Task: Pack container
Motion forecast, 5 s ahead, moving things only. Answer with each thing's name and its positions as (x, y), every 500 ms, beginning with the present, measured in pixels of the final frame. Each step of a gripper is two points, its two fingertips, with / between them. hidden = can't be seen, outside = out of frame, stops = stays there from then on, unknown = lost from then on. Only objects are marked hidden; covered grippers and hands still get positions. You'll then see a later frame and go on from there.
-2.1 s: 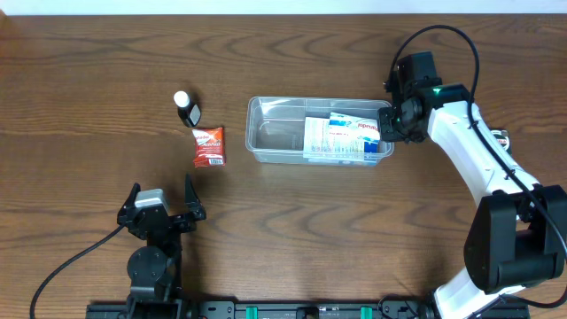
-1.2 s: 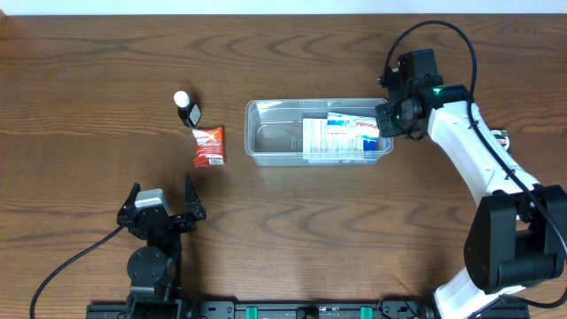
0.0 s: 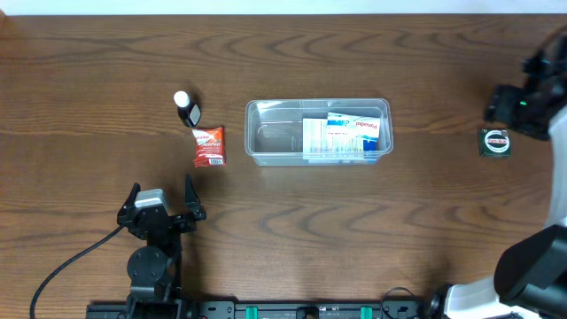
small green Zam-Buk box: (495, 143) (495, 143) (495, 143) (494, 143) (492, 142) (490, 142) (488, 141) (486, 141) (483, 140) (482, 131) (480, 121)
robot's right gripper: (489, 112)/(522, 124) (493, 130)/(538, 140) (475, 135)/(515, 136) (474, 141)/(513, 143) (477, 142)/(511, 148) (473, 142)/(503, 147) (473, 143)/(498, 144) (471, 141)/(500, 141) (468, 139)/(492, 137) (462, 143)/(486, 141) (454, 106)/(482, 105)

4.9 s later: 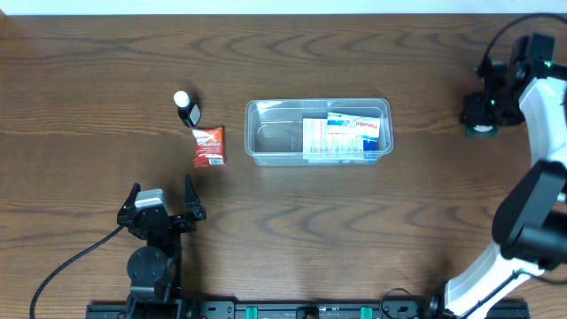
small green Zam-Buk box: (480, 121) hidden hidden (322, 123) (321, 131) (319, 138) (317, 142) stops
robot's right gripper: (462, 116)/(488, 115) (385, 86)/(411, 83) (318, 97)/(344, 91) (307, 119)/(332, 114) (303, 125)/(328, 122) (305, 135)/(330, 132) (306, 144)/(336, 141) (307, 125)/(340, 121) (411, 97)/(456, 106) (465, 100)/(509, 116) (466, 100)/(511, 117)

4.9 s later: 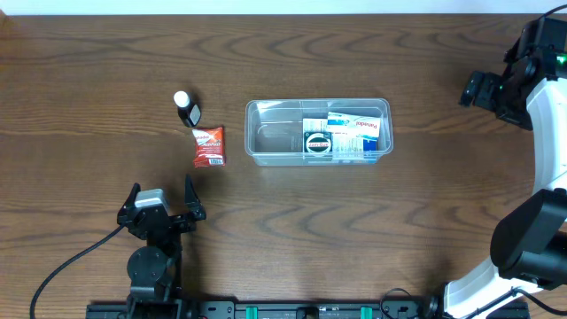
robot's left gripper: (138, 184)/(186, 176) (141, 179)/(189, 173) (157, 134)/(204, 133) (181, 134)/(222, 134) (187, 143)/(226, 143) (195, 150)/(224, 151) (196, 149)/(220, 149) (192, 137)/(221, 137) (186, 154)/(219, 153) (192, 152)/(219, 152) (199, 149)/(224, 150)

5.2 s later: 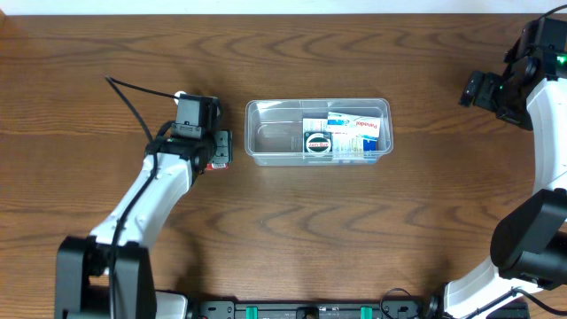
red medicine packet: (213, 151) (213, 151) (213, 151) (214, 150) (213, 146) hidden (237, 106) hidden hidden hidden hidden
robot's left gripper: (200, 142)/(225, 143) (192, 145)/(227, 145) (195, 148)/(228, 147) (199, 150)/(225, 150) (198, 148)/(222, 147) (200, 132)/(225, 131) (210, 119)/(237, 118) (245, 88)/(272, 88) (277, 94)/(302, 96) (275, 111)/(298, 113) (272, 119)/(295, 121)

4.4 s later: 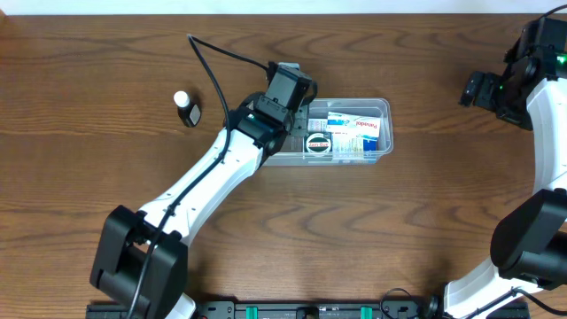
robot's left gripper: (276, 109)/(299, 111) (272, 118)/(295, 120) (275, 118)/(297, 120) (275, 118)/(296, 120) (277, 123)/(299, 126) (274, 122)/(302, 126) (275, 121)/(298, 125) (279, 122)/(280, 122) (264, 111)/(264, 111) (254, 122)/(255, 122) (262, 136)/(263, 136)

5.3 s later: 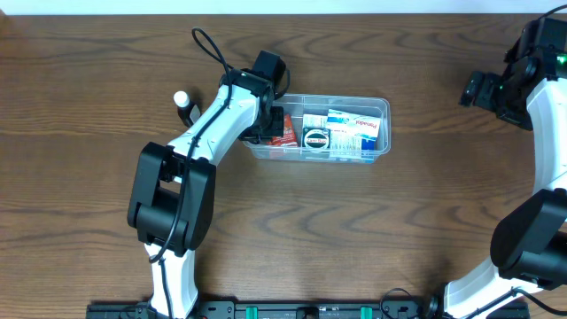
robot's left gripper: (264, 135)/(265, 135) (273, 135)/(274, 135) (277, 135)/(277, 135) (277, 134)/(278, 134) (255, 101)/(258, 101) (166, 78)/(202, 74) (164, 79)/(205, 83) (175, 90)/(202, 94) (172, 91)/(199, 95) (176, 98)/(201, 101) (179, 99)/(197, 101)

